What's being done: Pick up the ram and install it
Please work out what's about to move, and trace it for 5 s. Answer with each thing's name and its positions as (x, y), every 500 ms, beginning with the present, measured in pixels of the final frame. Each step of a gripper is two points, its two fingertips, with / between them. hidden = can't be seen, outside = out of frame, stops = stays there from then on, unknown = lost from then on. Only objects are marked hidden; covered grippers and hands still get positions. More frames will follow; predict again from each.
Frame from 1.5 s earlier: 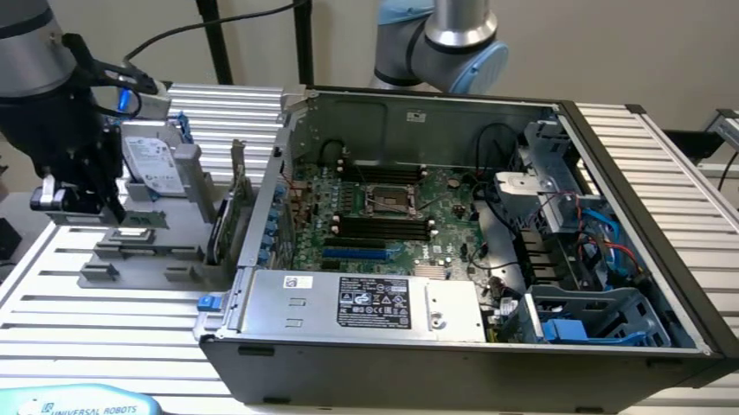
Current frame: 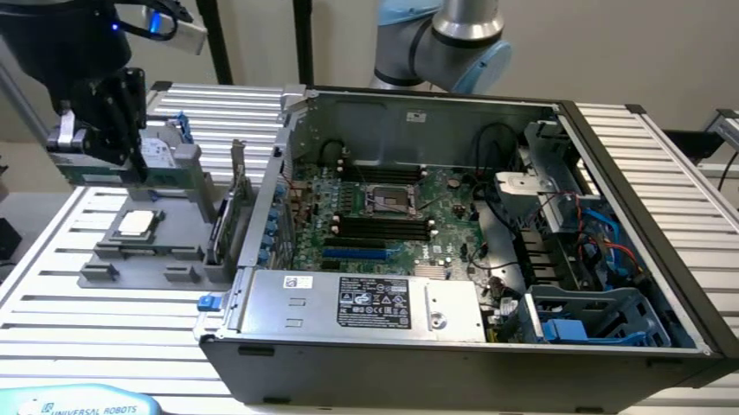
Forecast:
green RAM stick: (126, 178) (143, 164) (159, 150) (182, 145) (206, 142) (230, 139) (253, 138) (277, 139) (301, 140) (323, 140) (340, 139)
gripper: (137, 175)/(136, 178) (152, 160)/(151, 163) (171, 148)/(169, 151) (193, 141)/(192, 144) (217, 138)/(216, 140) (241, 137)/(240, 140) (264, 137)/(264, 139) (288, 137)/(287, 139) (311, 137)/(310, 140) (334, 139)/(334, 141) (356, 141)/(356, 143)

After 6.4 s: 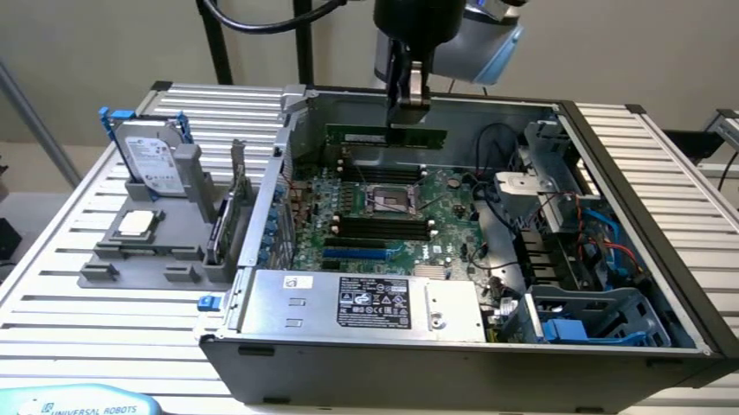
green RAM stick: (386, 136) (389, 139) (391, 142) (391, 142) (391, 142) (391, 142) (391, 142) (391, 142) (391, 144) (390, 149) (390, 154)
gripper: (393, 135)/(394, 137) (395, 136)/(395, 138) (398, 140)/(398, 143) (398, 141)/(398, 143) (398, 141)/(398, 143) (398, 141)/(398, 143) (398, 141)/(398, 143) (398, 141)/(398, 143) (397, 142)/(398, 144) (396, 148)/(397, 150) (396, 153)/(396, 155)

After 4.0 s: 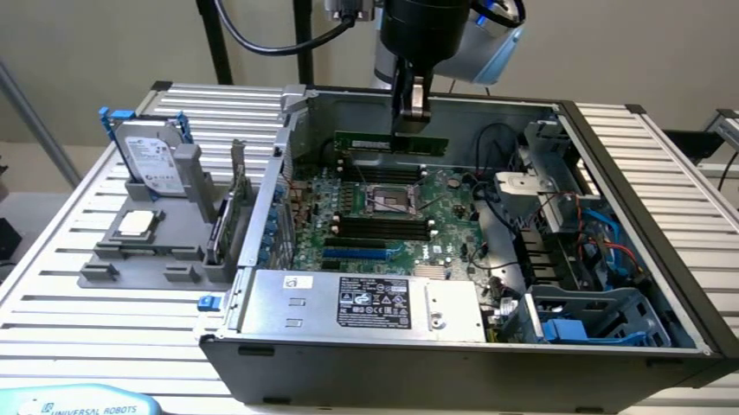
green RAM stick: (391, 144) (390, 149) (390, 154) (391, 160) (392, 164) (392, 169) (392, 173) (391, 178) (390, 183) (390, 189) (389, 194)
gripper: (397, 142)/(398, 144) (396, 148)/(397, 150) (396, 153)/(396, 155) (397, 159)/(398, 161) (399, 163)/(400, 165) (399, 167)/(400, 169) (398, 172)/(399, 174) (398, 177)/(398, 179) (397, 182)/(397, 184) (396, 187)/(396, 189) (396, 192)/(396, 194)

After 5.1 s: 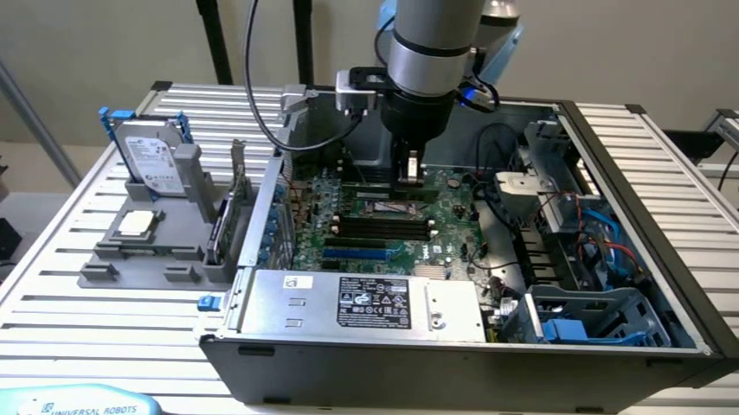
green RAM stick: (389, 195) (388, 200) (388, 204) (388, 208) (387, 212) (387, 216) (386, 218) stops
gripper: (395, 193)/(396, 195) (395, 198)/(395, 200) (394, 203)/(394, 204) (394, 207)/(394, 209) (393, 211)/(394, 213) (393, 215)/(393, 217) (392, 217)/(393, 219) stops

